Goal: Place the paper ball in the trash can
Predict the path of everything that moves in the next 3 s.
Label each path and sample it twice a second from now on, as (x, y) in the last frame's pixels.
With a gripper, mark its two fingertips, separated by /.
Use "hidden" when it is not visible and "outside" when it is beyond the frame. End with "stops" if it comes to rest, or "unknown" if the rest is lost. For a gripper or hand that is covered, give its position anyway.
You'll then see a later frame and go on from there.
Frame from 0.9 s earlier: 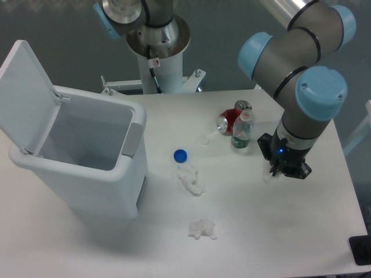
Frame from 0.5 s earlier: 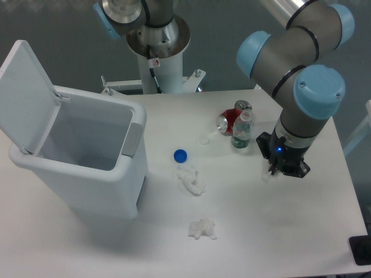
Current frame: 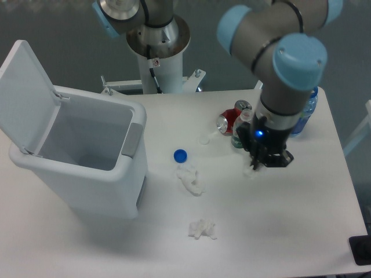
white crumpled paper ball: (252, 170) (202, 155) (157, 156) (112, 157) hidden hidden hidden
gripper: (256, 165)/(256, 165) (206, 149)/(206, 149) (130, 136)/(130, 136) (98, 125)/(90, 118) (116, 129)/(89, 106) (226, 137)/(188, 123) (266, 171)/(233, 153)

